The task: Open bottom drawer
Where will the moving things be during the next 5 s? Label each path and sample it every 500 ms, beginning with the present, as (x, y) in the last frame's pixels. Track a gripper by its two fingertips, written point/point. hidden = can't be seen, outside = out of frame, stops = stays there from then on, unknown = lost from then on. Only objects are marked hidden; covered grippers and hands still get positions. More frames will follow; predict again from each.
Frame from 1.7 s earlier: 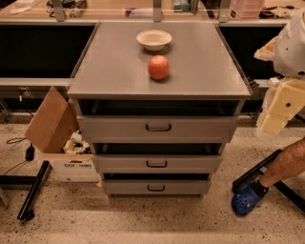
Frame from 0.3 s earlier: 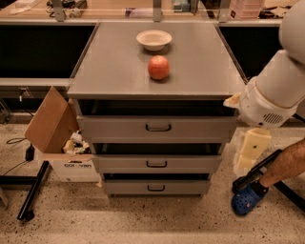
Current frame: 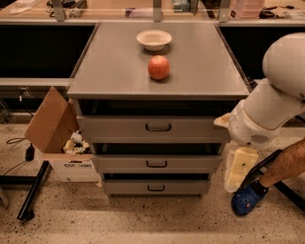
robot gripper with yellow fingers: (214, 122)/(230, 190) (199, 150)/(213, 216) (194, 160)/(208, 225) (188, 168)/(204, 227) (183, 177)/(201, 230) (179, 186)/(198, 232) (175, 195)/(195, 235) (177, 195)/(194, 234) (180, 192)/(196, 230) (183, 188)/(197, 227) (184, 187)/(197, 226)

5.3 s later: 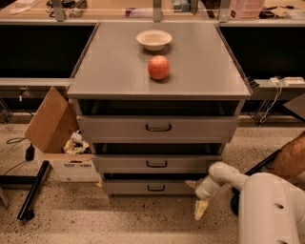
gray drawer with black handle: (156, 185) (156, 185) (156, 185) (156, 185) (156, 186) (156, 189) stops
robot gripper with yellow fingers: (185, 182)/(197, 219) (184, 178)/(194, 215) (182, 178)/(190, 214) (178, 178)/(185, 209) (176, 180)/(178, 196) (176, 185)/(178, 198) (176, 186)/(178, 198) (176, 186)/(178, 198) (176, 187)/(178, 199) (176, 181)/(183, 208) (177, 177)/(185, 213)

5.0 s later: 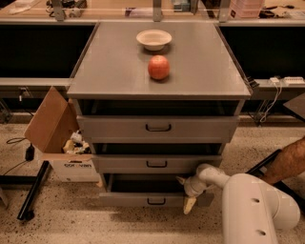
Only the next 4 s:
gray drawer with black handle: (156, 192) (156, 192) (157, 193) (157, 198) (157, 200) (157, 201) (157, 203) stops
robot gripper with yellow fingers: (177, 177)/(185, 213) (176, 183)/(186, 218) (178, 193)/(186, 224) (180, 202)/(185, 220) (181, 207)/(184, 220) (182, 209)/(185, 222) (182, 212)/(185, 224) (182, 213)/(187, 230) (182, 215)/(189, 235)

